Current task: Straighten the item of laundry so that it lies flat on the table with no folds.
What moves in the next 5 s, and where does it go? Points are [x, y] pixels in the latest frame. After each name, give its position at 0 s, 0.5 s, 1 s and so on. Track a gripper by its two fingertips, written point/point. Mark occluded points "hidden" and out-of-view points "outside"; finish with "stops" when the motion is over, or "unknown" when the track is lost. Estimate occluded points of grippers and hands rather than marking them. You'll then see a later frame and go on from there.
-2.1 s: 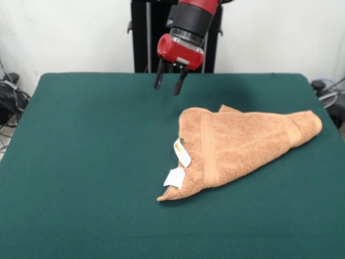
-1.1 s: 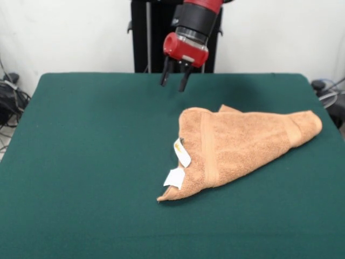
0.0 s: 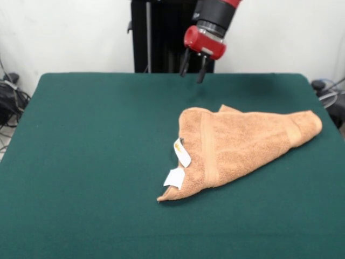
gripper: [196, 82]/[184, 77] [199, 81]/[188, 76] [202, 84]/[191, 79] [208, 88]/[196, 83] [211, 91]/[200, 86] [206, 95]/[194, 91] [206, 99]/[194, 95] [206, 100]/[193, 96] [206, 100]/[194, 96] [207, 100]/[194, 97] [214, 101]/[201, 96]

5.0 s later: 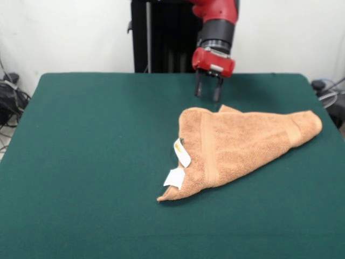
gripper: [213, 101]/[200, 97] [221, 99]/[207, 94] [222, 99]/[208, 95] [222, 100]/[208, 95] [214, 104]/[199, 99] [210, 109]/[196, 104] [211, 112]/[197, 108] [209, 112]/[194, 108] [206, 113]/[192, 108] [206, 112]/[192, 108] [209, 112]/[194, 108]

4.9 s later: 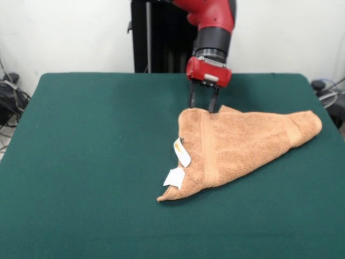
gripper: [209, 112]/[194, 108] [210, 112]/[195, 107] [209, 112]/[194, 108] [209, 111]/[194, 107] [206, 109]/[192, 106] [209, 104]/[195, 102] [199, 97]/[185, 95] [186, 92]/[172, 89] [177, 88]/[163, 83] [181, 85]/[167, 81] [187, 85]/[174, 82]

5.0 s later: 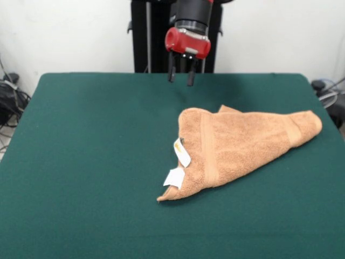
gripper: [187, 85]/[174, 82] [189, 84]/[176, 81] [179, 85]/[167, 81] [175, 93]/[163, 89] [177, 99]/[166, 94] [182, 101]/[171, 96] [184, 102]/[172, 96] [189, 102]/[178, 97] stops

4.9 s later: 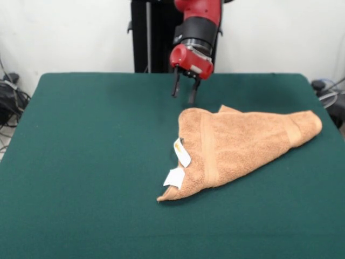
gripper: [189, 103]/[177, 97] [189, 105]/[177, 100] [187, 106]/[175, 100] [187, 107]/[175, 101] [193, 109]/[181, 103] [195, 107]/[183, 101] [194, 105]/[182, 99] [193, 106]/[181, 100] [191, 107]/[179, 102] stops

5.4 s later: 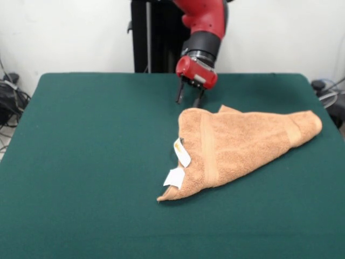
gripper: [192, 110]/[181, 104] [193, 111]/[181, 105] [195, 112]/[183, 106] [196, 114]/[184, 107] [195, 114]/[195, 114] [194, 115]/[194, 115] [197, 115]/[197, 115] [189, 118]/[189, 118] [192, 115]/[192, 115] [190, 111]/[190, 111] [191, 111]/[191, 111]

